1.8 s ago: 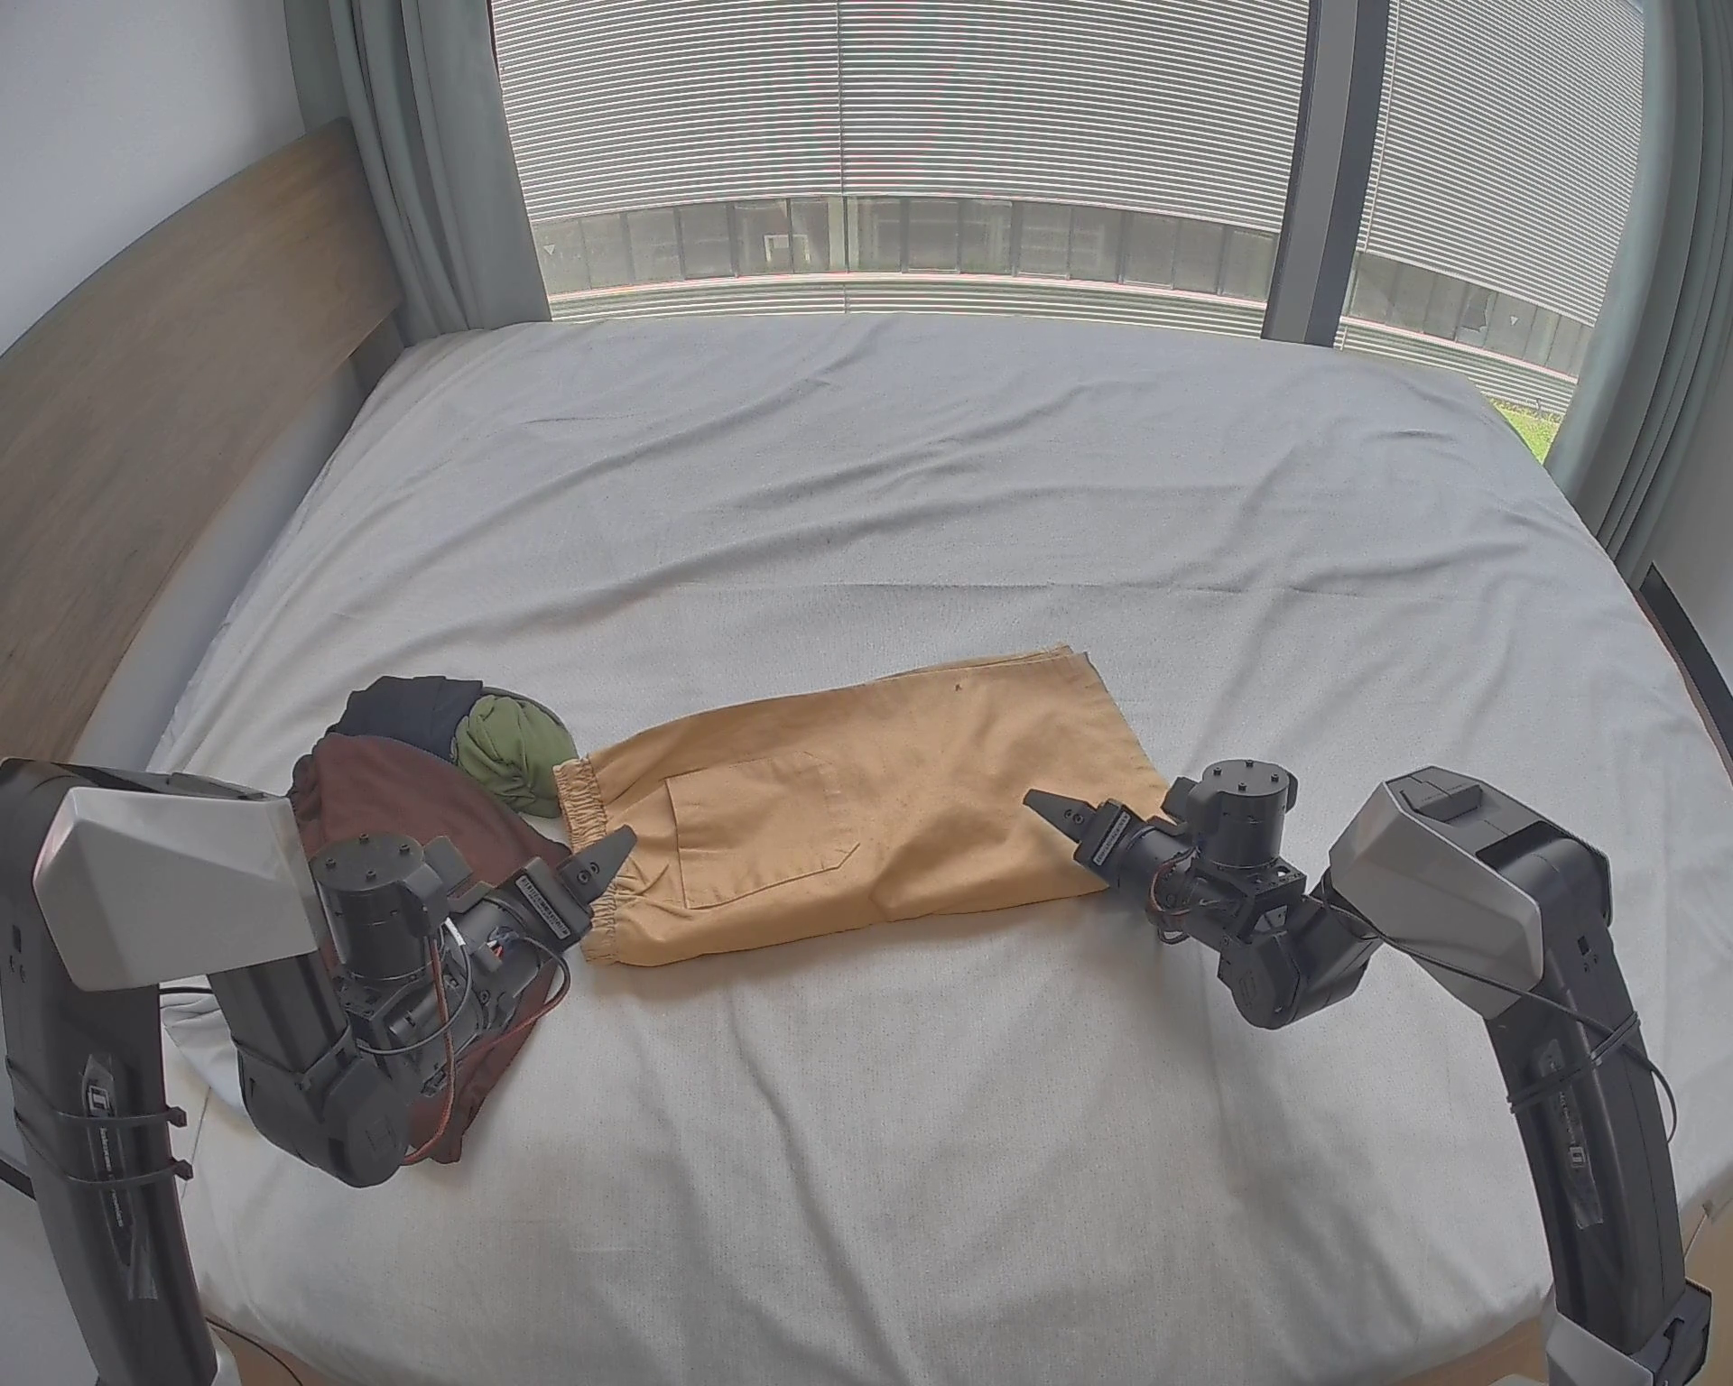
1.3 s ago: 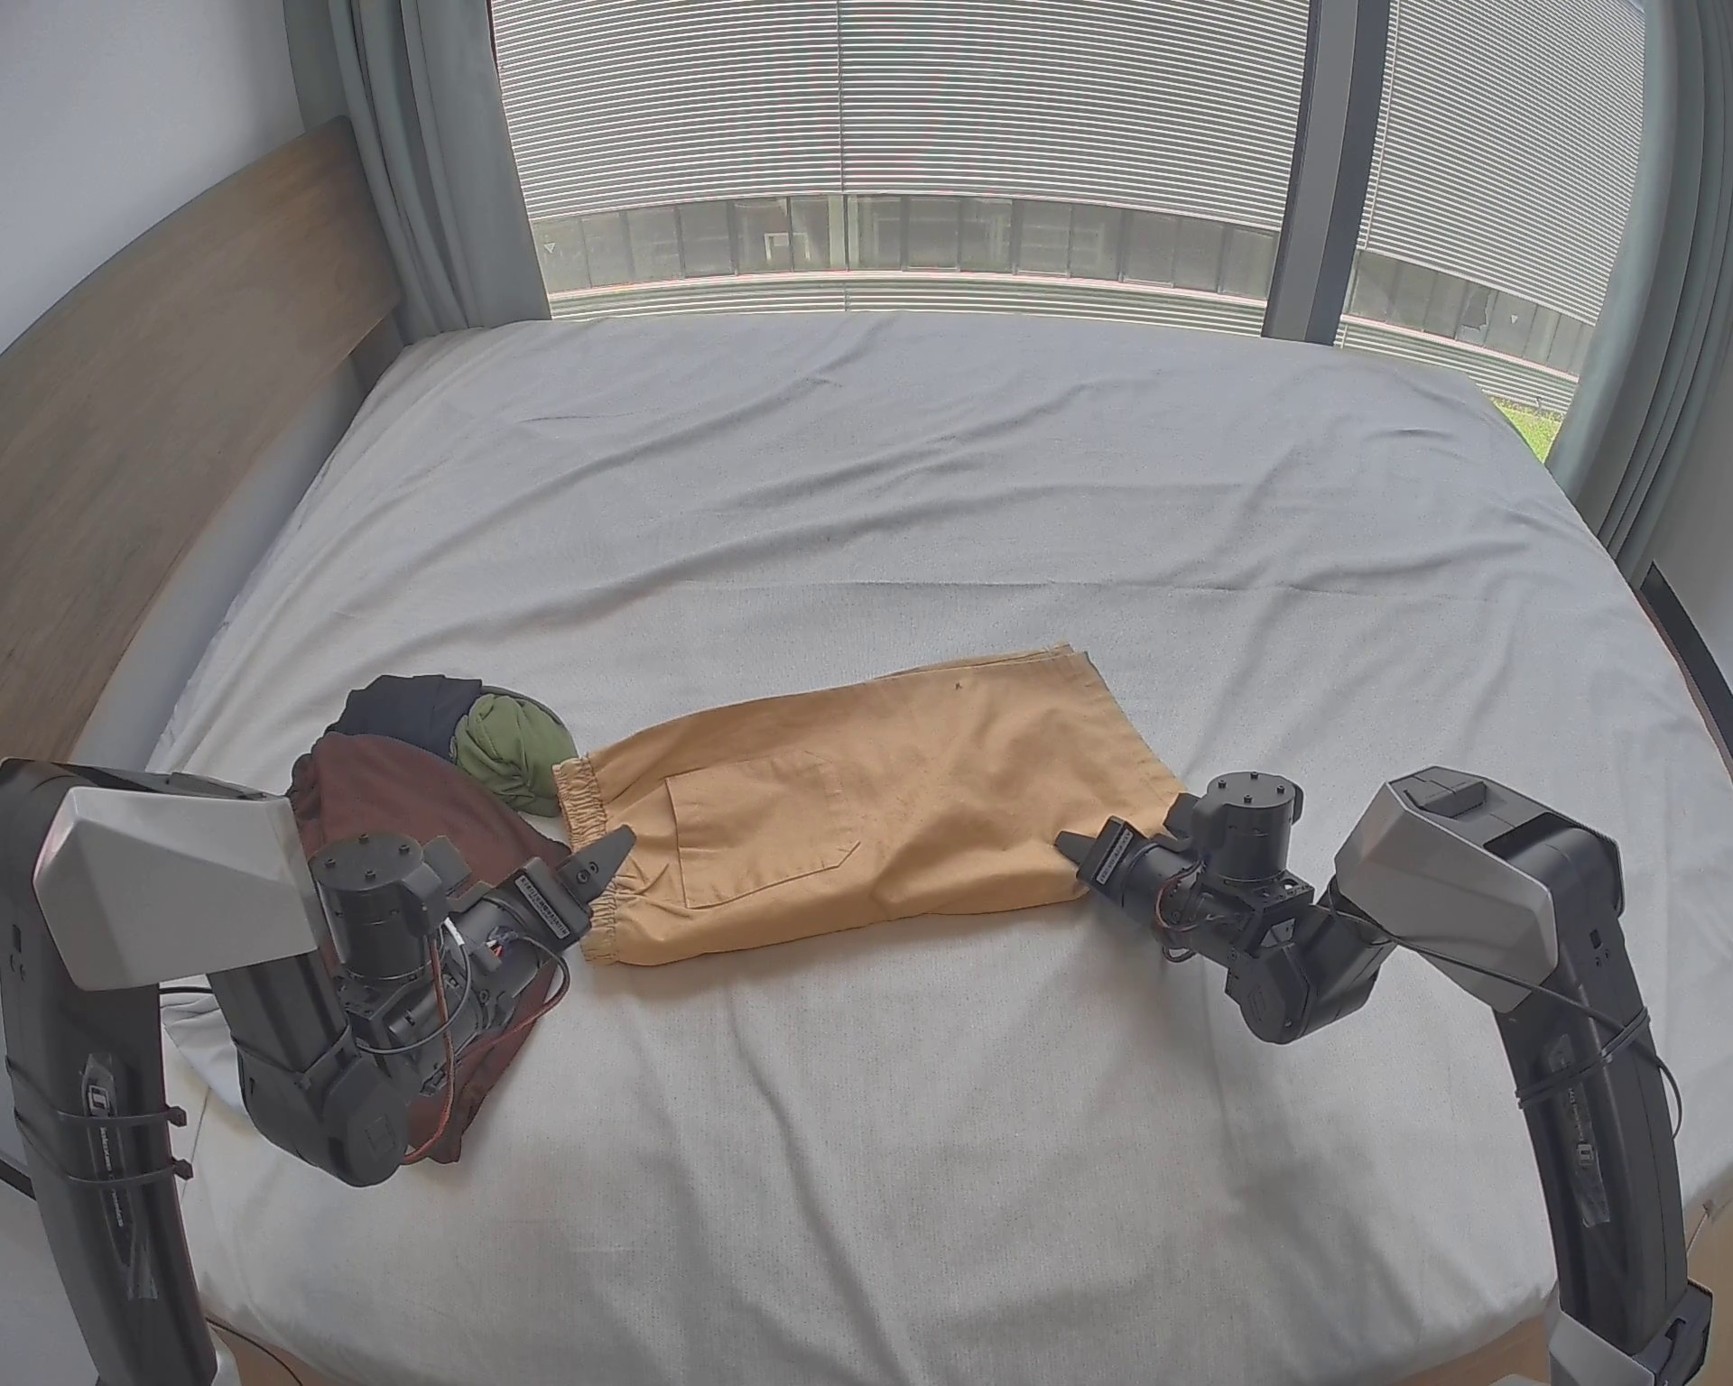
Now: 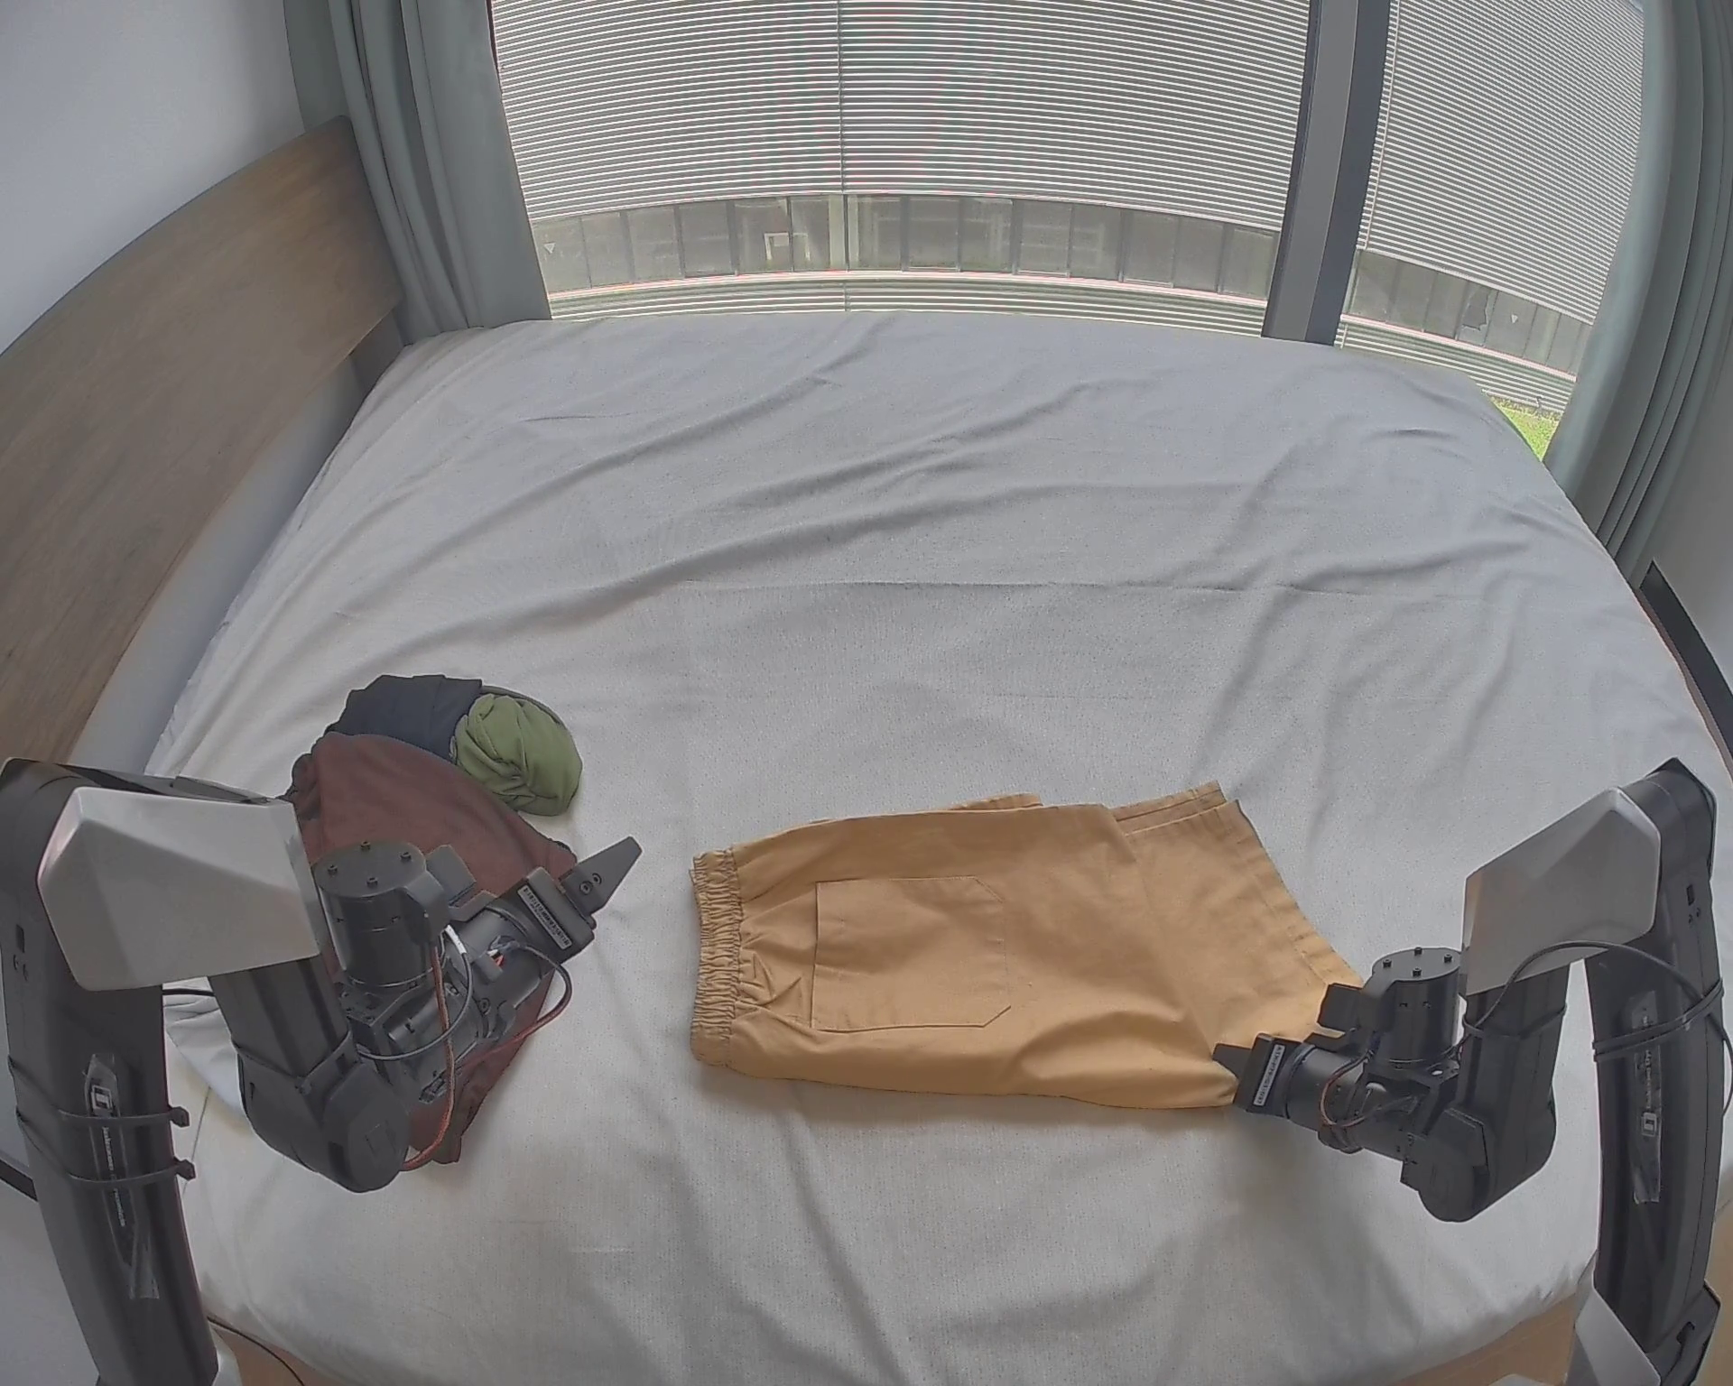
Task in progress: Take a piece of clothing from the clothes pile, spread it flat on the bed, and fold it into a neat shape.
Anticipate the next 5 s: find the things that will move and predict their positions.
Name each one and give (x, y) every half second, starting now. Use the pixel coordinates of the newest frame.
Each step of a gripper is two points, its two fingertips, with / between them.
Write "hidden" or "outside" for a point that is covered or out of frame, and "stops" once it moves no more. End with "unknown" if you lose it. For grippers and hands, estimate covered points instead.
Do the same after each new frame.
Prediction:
robot's left gripper: (552, 900)/(631, 845) (571, 904)/(644, 841) (581, 918)/(655, 856) (604, 951)/(680, 893) (645, 996)/(725, 944) (683, 1018)/(764, 968) (705, 1022)/(787, 975) (718, 1015)/(795, 962) (731, 992)/(805, 938) (756, 973)/(768, 964) (722, 986)/(734, 977)
robot's right gripper: (1221, 1046)/(1230, 1048) (1187, 1076)/(1272, 1087) (1159, 1049)/(1240, 1050) (1130, 911)/(1203, 924) (1153, 899)/(1223, 915) stops

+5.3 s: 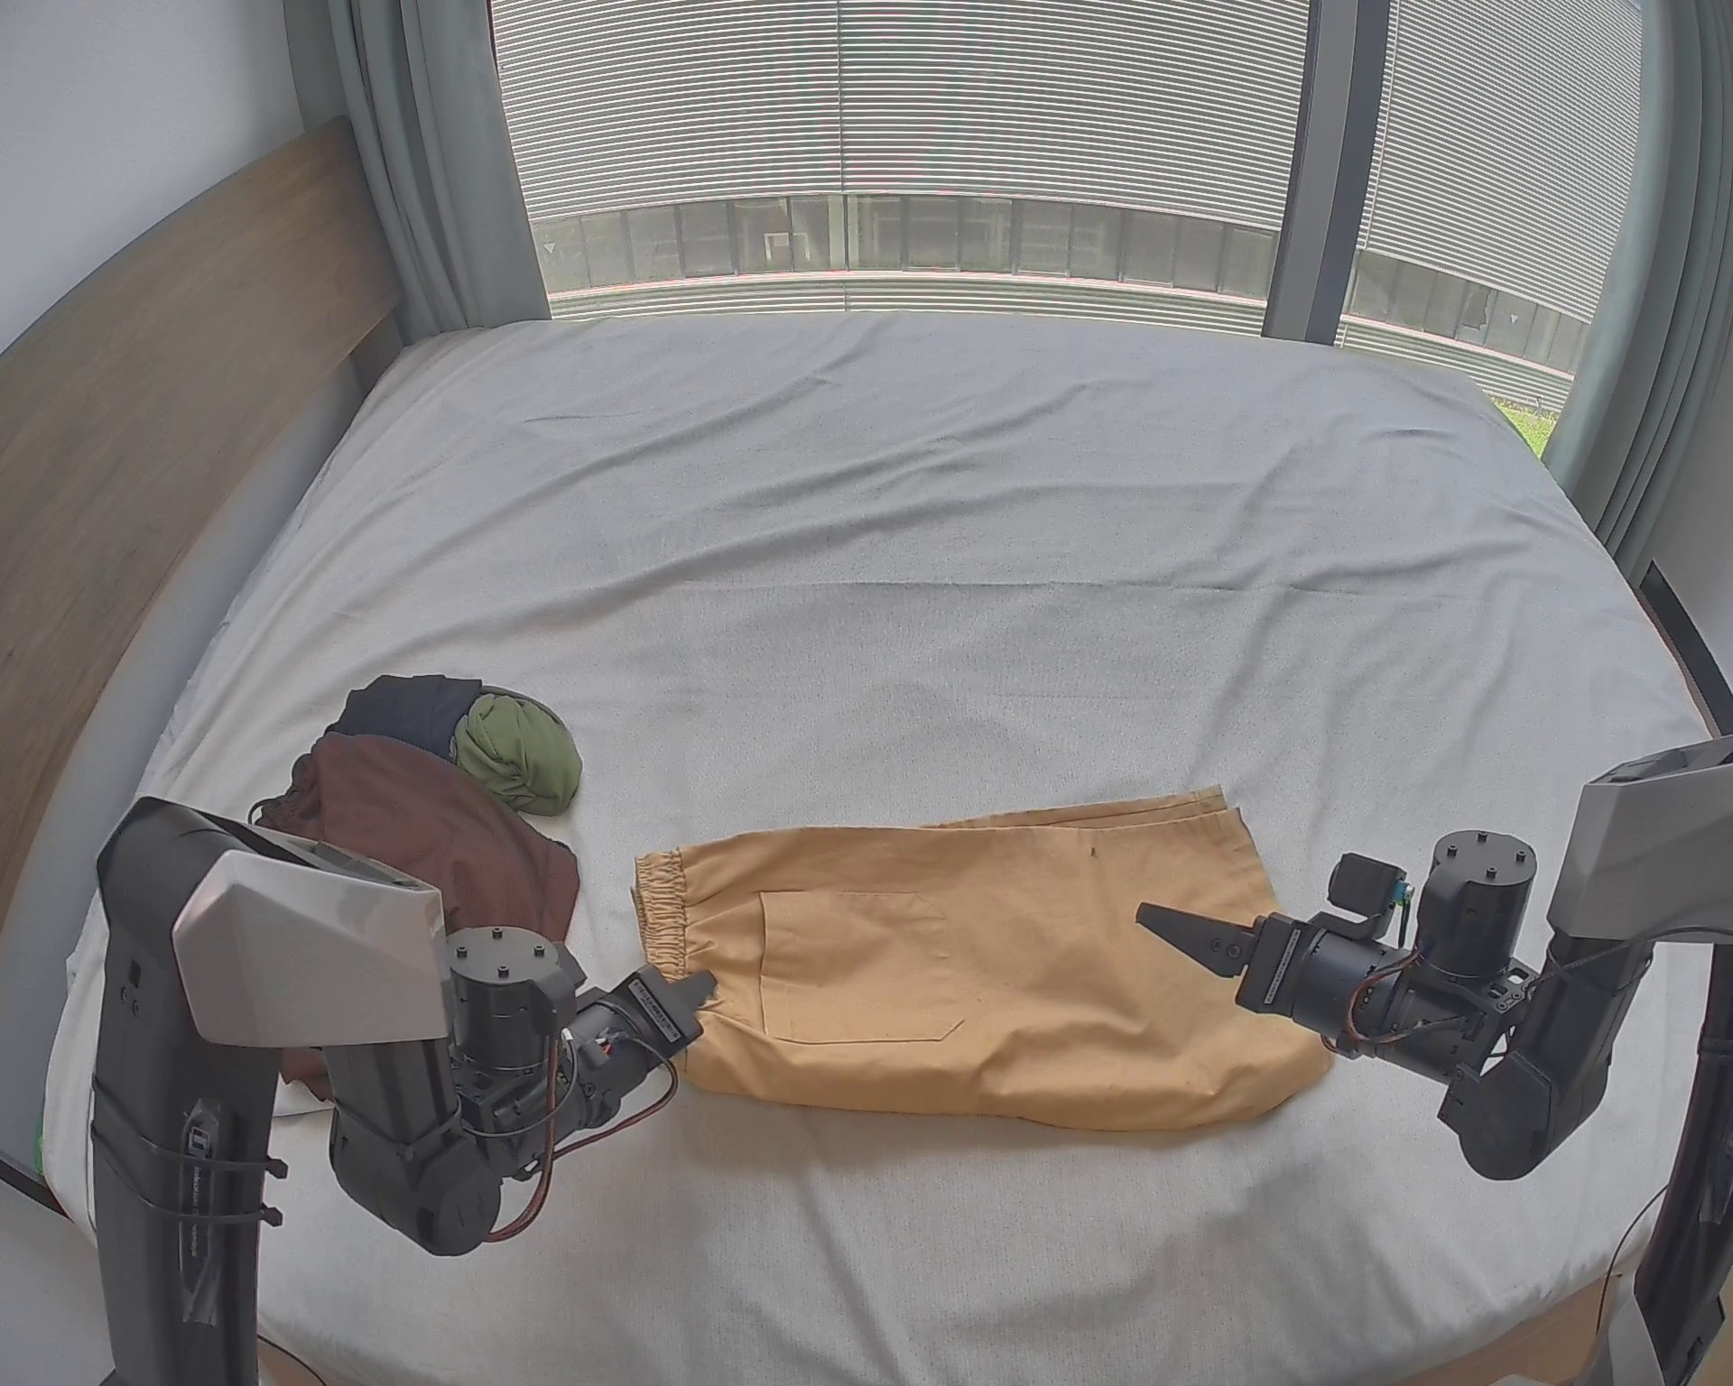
tan shorts: (986, 969) (929, 983) (909, 983) (938, 978) (974, 971) (1010, 967) (1043, 969) (1056, 974) (1064, 980) stops
robot's left gripper: (694, 983)/(707, 974) (625, 979)/(636, 969) (593, 968)/(605, 959) (667, 922)/(680, 914) (770, 902)/(784, 895) (873, 878)/(888, 872) (972, 894)/(988, 889) (1043, 908)/(1059, 902) (1086, 925)/(1102, 920) (1108, 943)/(1125, 938) (1069, 959)/(1173, 928)
robot's right gripper: (1146, 905)/(1216, 921) (1143, 909)/(1214, 924) (1136, 915)/(1207, 929) (1142, 908)/(1212, 923) (1152, 893)/(1221, 912) (1176, 867)/(1242, 891) (1199, 838)/(1261, 868) (1212, 822)/(1273, 855) (1221, 810)/(1281, 845) stops

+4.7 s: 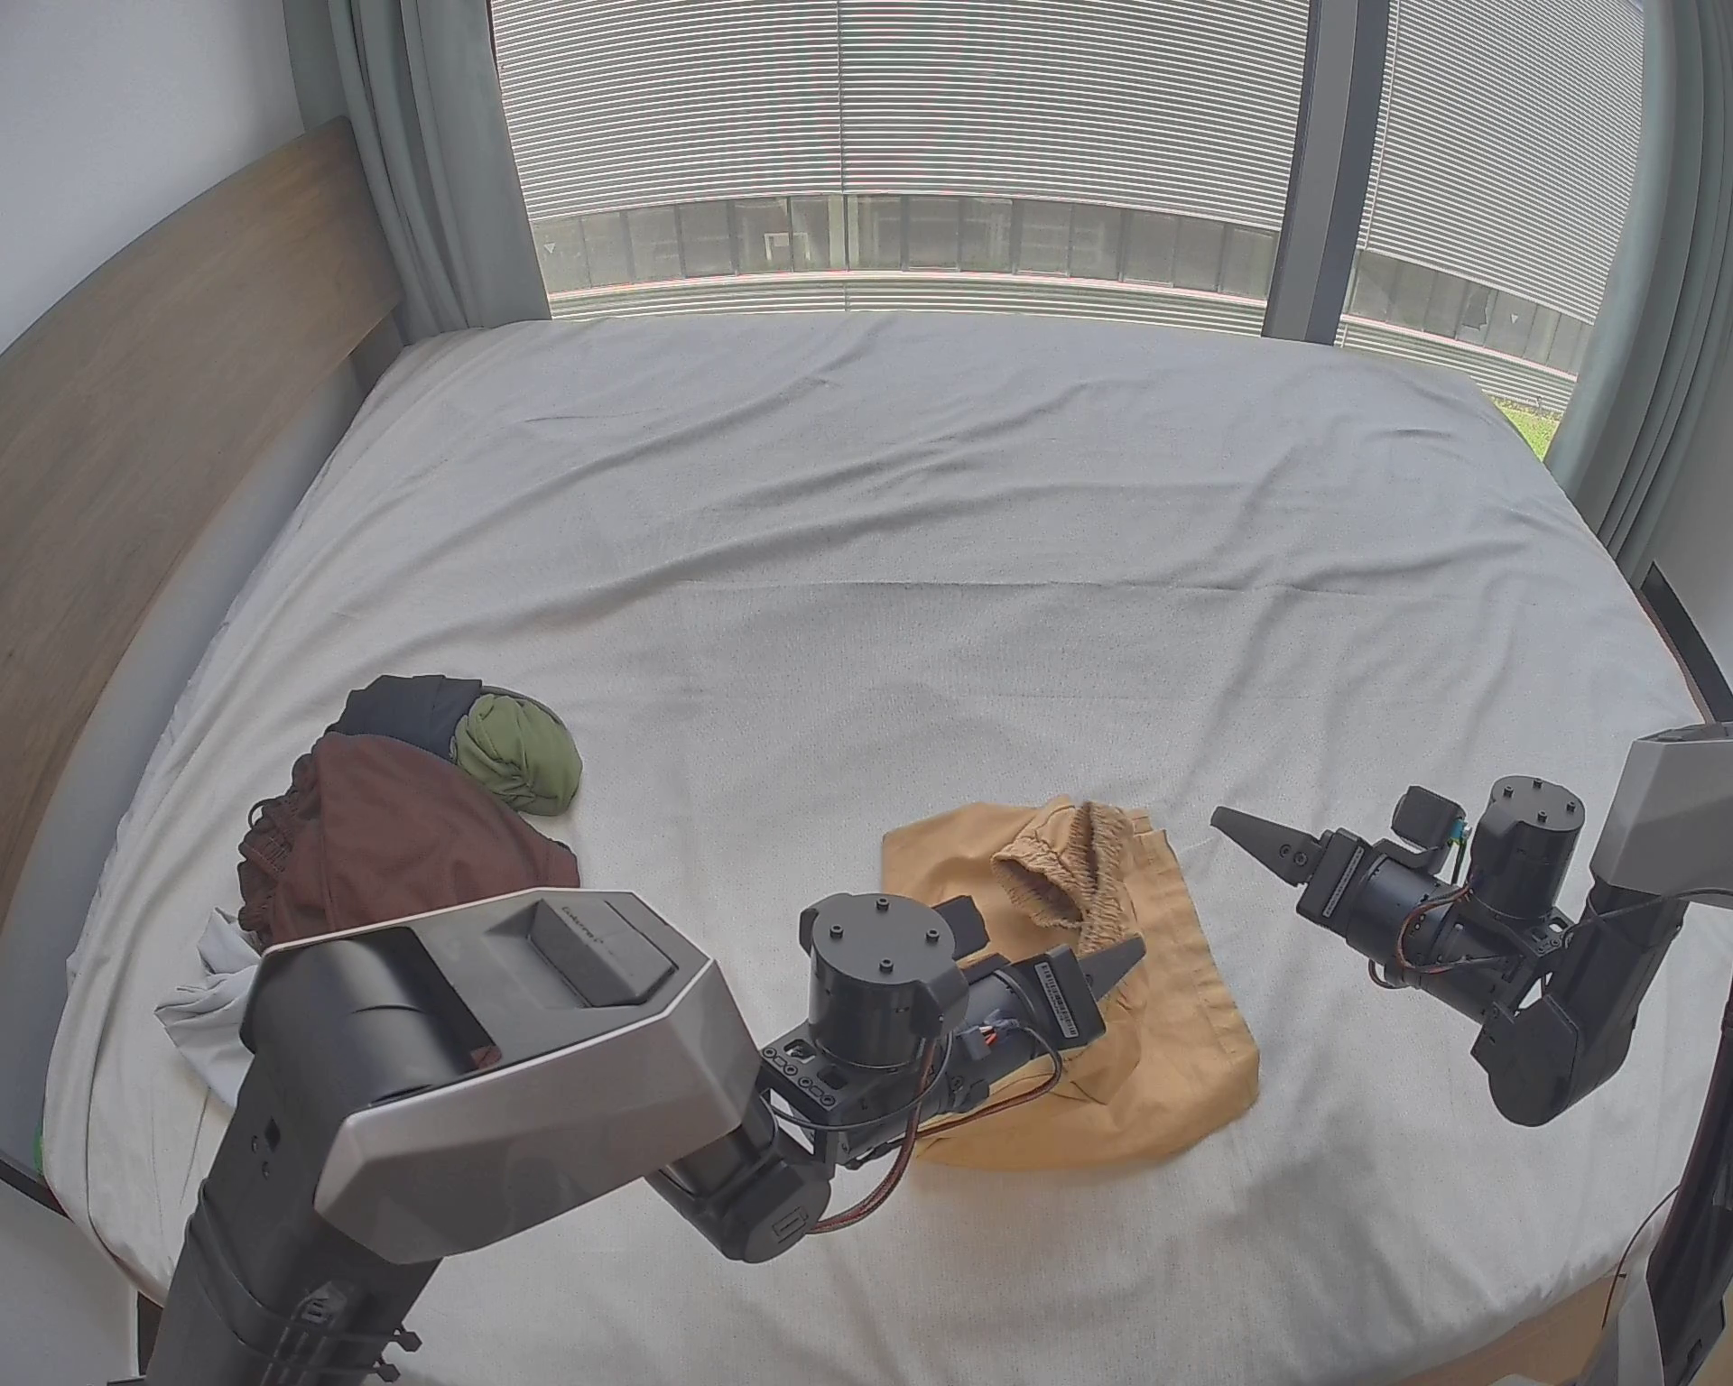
robot's left gripper: (1101, 950)/(1133, 940) (1050, 959)/(1155, 928) (903, 941)/(1005, 910) (659, 914)/(756, 909) (559, 979)/(667, 1028) (553, 993)/(662, 1045) (558, 997)/(666, 1049) (563, 1002)/(671, 1054) (563, 1000)/(672, 1053) (561, 1000)/(668, 1055) (539, 988)/(646, 1042)
robot's right gripper: (1221, 810)/(1281, 844) (1220, 813)/(1280, 847) (1215, 827)/(1275, 861) (1202, 865)/(1266, 893) (1204, 969)/(1281, 970) (1211, 1019)/(1289, 1021) (1191, 1049)/(1268, 1053) (1150, 1068)/(1219, 1084) (1127, 1073)/(1198, 1087) (1153, 1077)/(1166, 1079) (1113, 1013)/(1125, 1014)

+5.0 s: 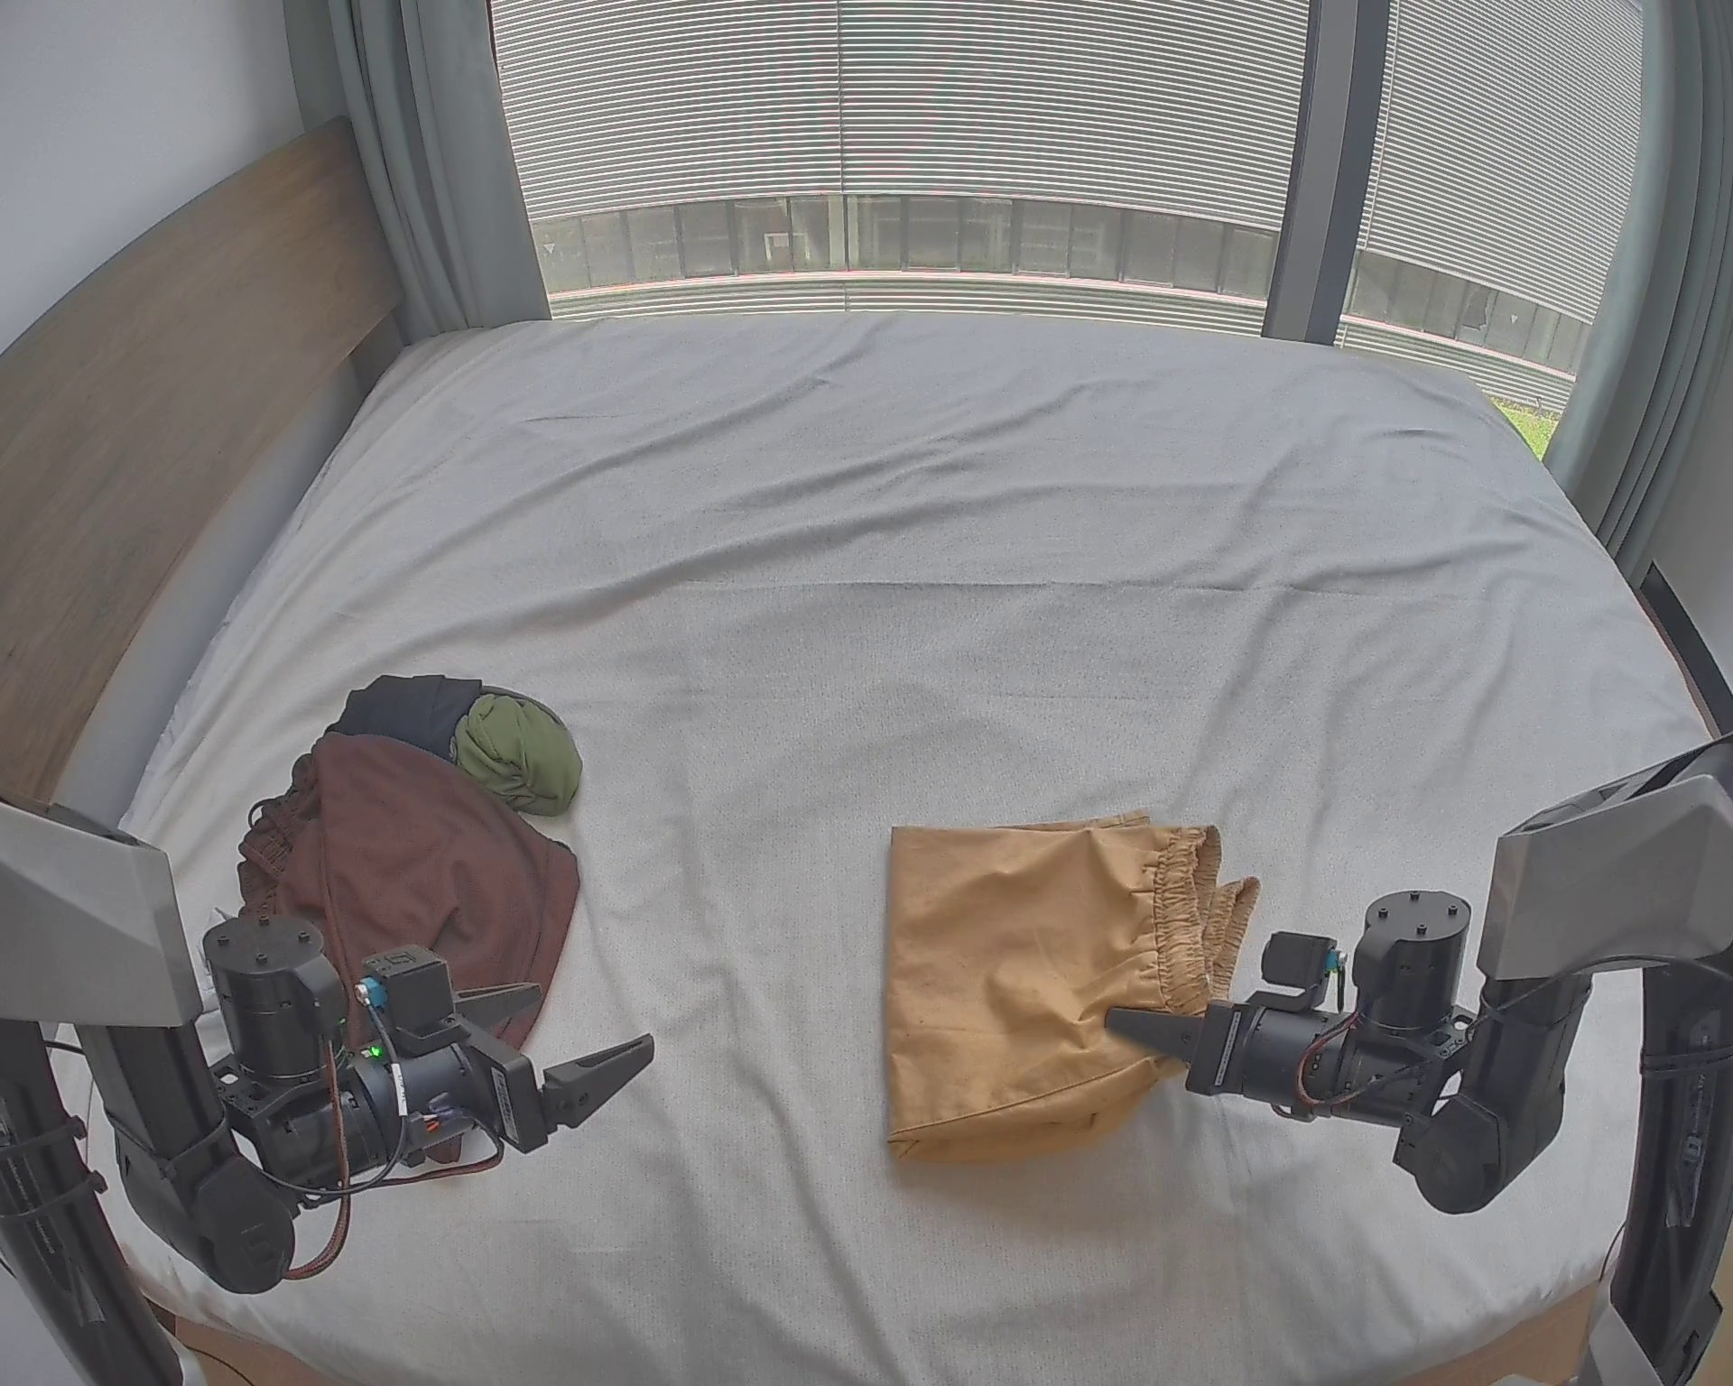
tan shorts: (1051, 977) (1024, 918) (991, 842) (956, 767) (930, 730) (906, 695) (884, 638) (906, 762) (922, 804) (933, 815) (942, 823)
robot's right gripper: (1113, 1013)/(1125, 1014) (1079, 924)/(1090, 923) (1034, 806)/(1044, 806) (1001, 713)/(1010, 716) (967, 676)/(976, 680) (934, 624)/(944, 630) (912, 538)/(922, 545) (954, 748)/(965, 750) (1011, 841)/(1021, 842) (1008, 840)/(1060, 847) (1088, 715)/(1144, 731)

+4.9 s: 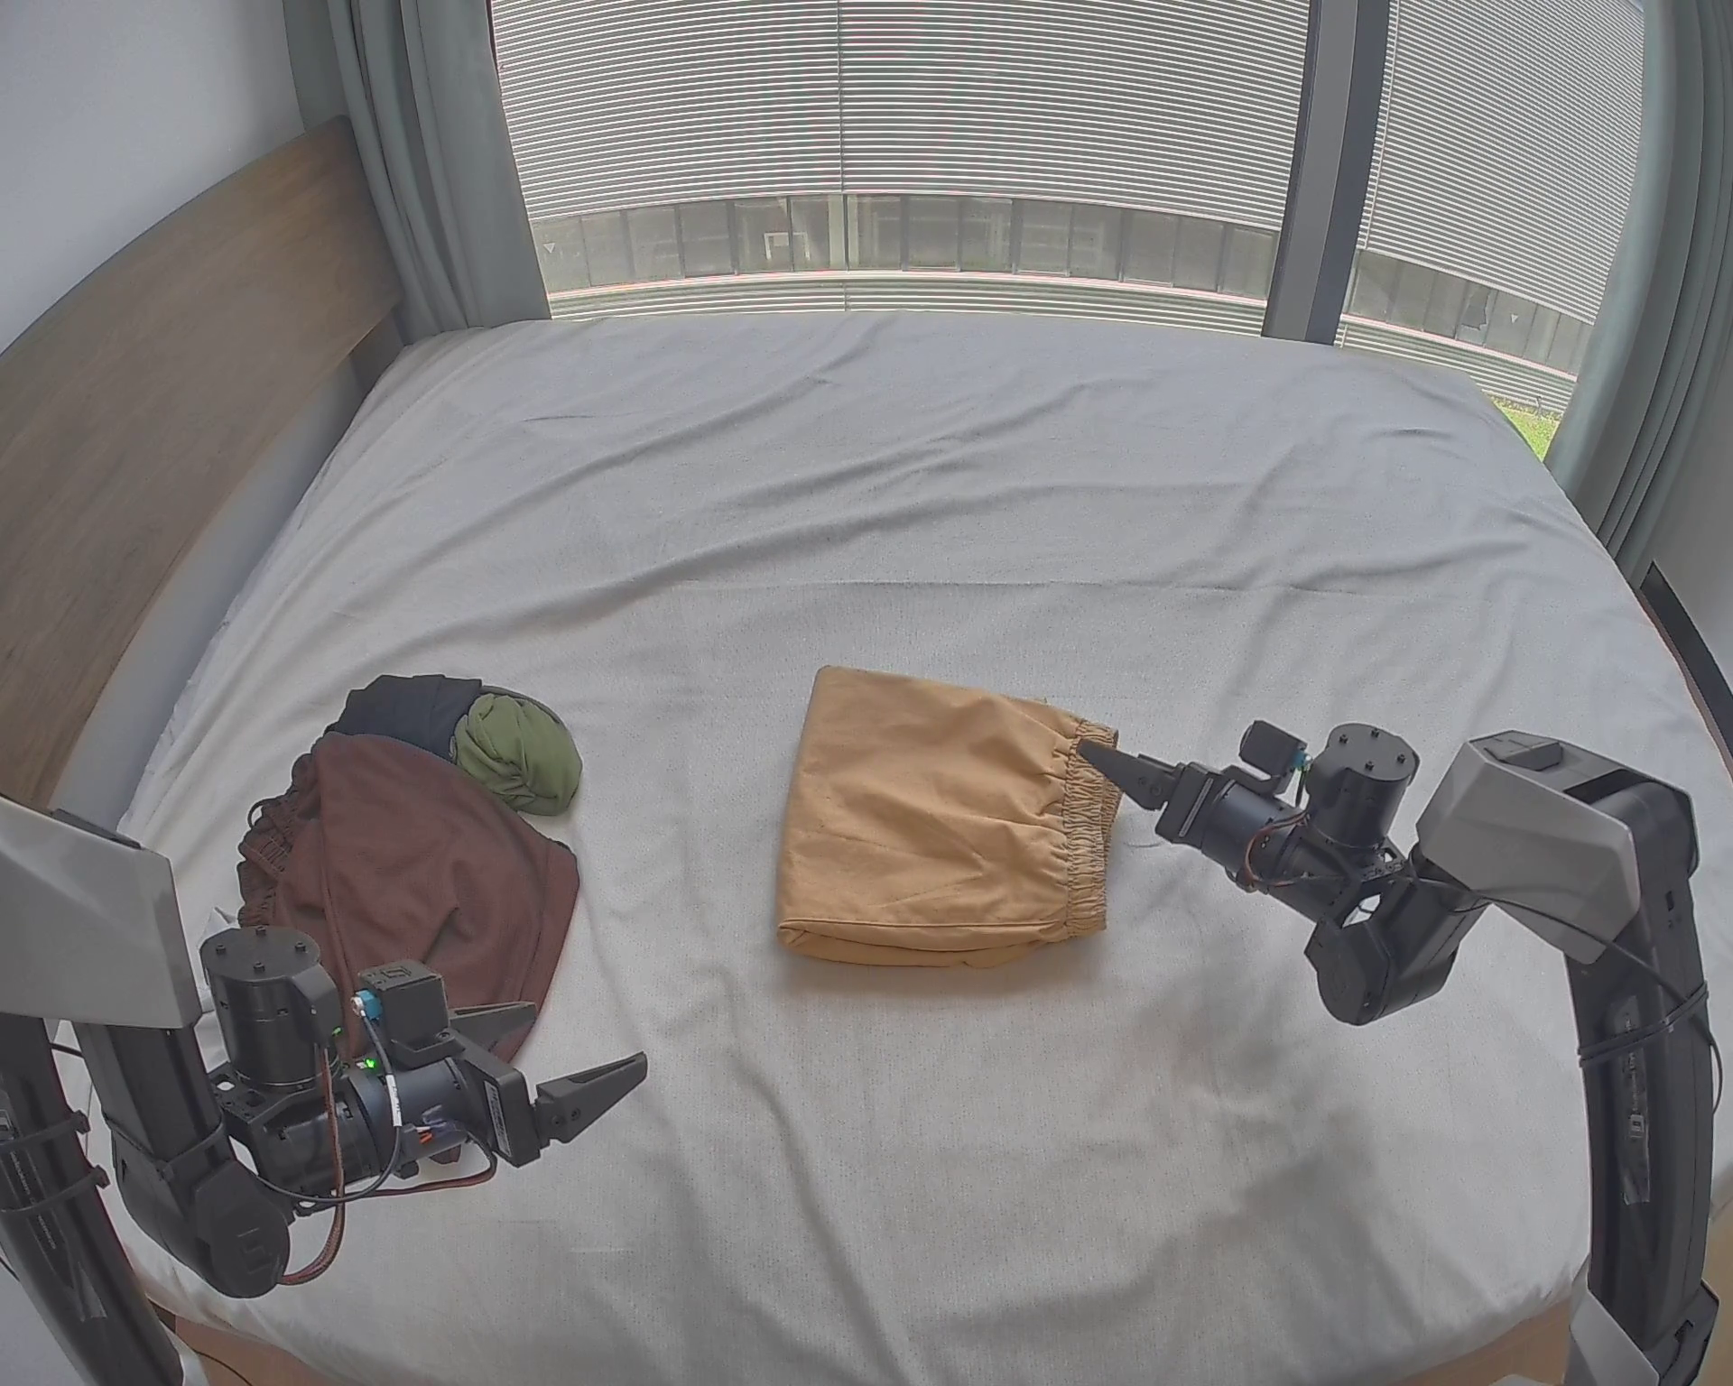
robot's left gripper: (535, 1007)/(639, 1061) (534, 1004)/(639, 1058) (534, 1006)/(639, 1059) (547, 989)/(653, 1046) (575, 908)/(691, 1003) (401, 954)/(509, 1085) (267, 1103)/(355, 1258) (216, 1190)/(300, 1362) (157, 1176)/(266, 1300) (78, 1157)/(200, 1226) (80, 1160)/(204, 1234)
robot's right gripper: (1085, 742)/(1142, 757) (1012, 715)/(1075, 725) (984, 828)/(1051, 827) (989, 744)/(1063, 745) (1200, 756)/(1281, 728) (1504, 849)/(1559, 787) (1649, 1078)/(1692, 968) (1669, 1183)/(1725, 1050) (1645, 1147)/(1727, 1085) stops

